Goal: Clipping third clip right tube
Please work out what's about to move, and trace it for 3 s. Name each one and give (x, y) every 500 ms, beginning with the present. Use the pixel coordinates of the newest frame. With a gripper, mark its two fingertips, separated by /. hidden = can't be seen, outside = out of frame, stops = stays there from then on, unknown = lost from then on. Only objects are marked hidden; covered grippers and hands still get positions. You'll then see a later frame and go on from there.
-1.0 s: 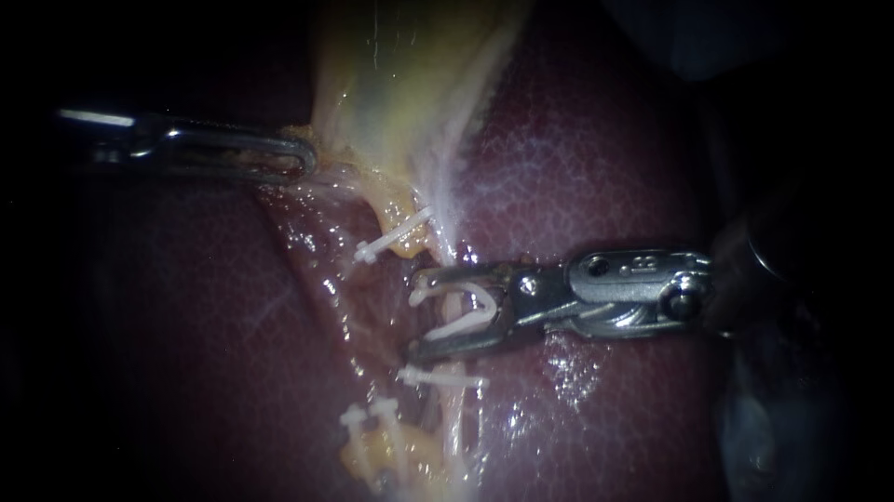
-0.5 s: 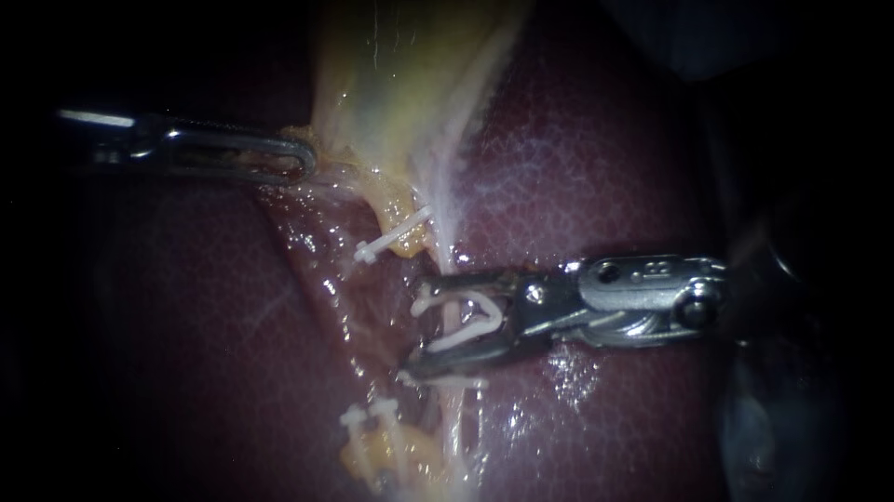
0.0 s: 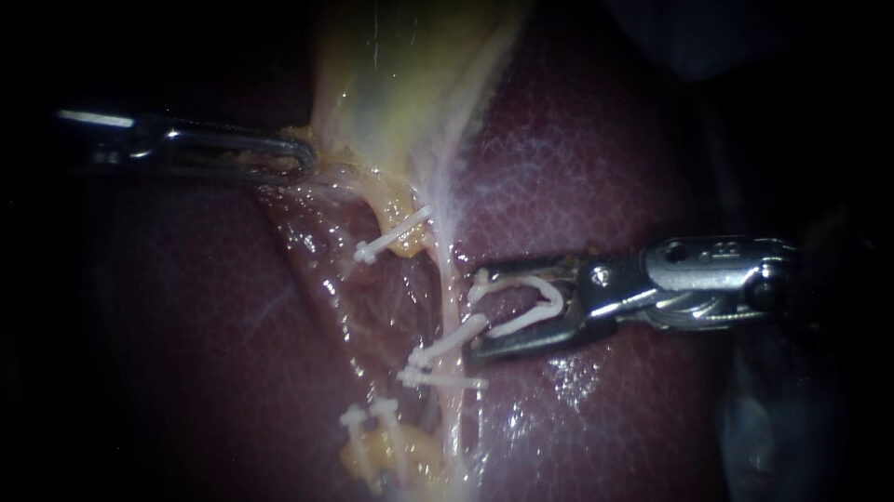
white surgical clip: (518, 301) (496, 291) (474, 278) (453, 265) (432, 259) (418, 260) (415, 261)
pale pink tissue tube: (450, 335) (444, 332) (442, 331) (440, 331) (433, 329) stops
right gripper: (474, 273)/(467, 353) (458, 265)/(448, 332) (431, 255)/(425, 312) (404, 246)/(401, 293) (379, 241)/(386, 282) (365, 245)/(372, 283) (362, 248)/(370, 278)

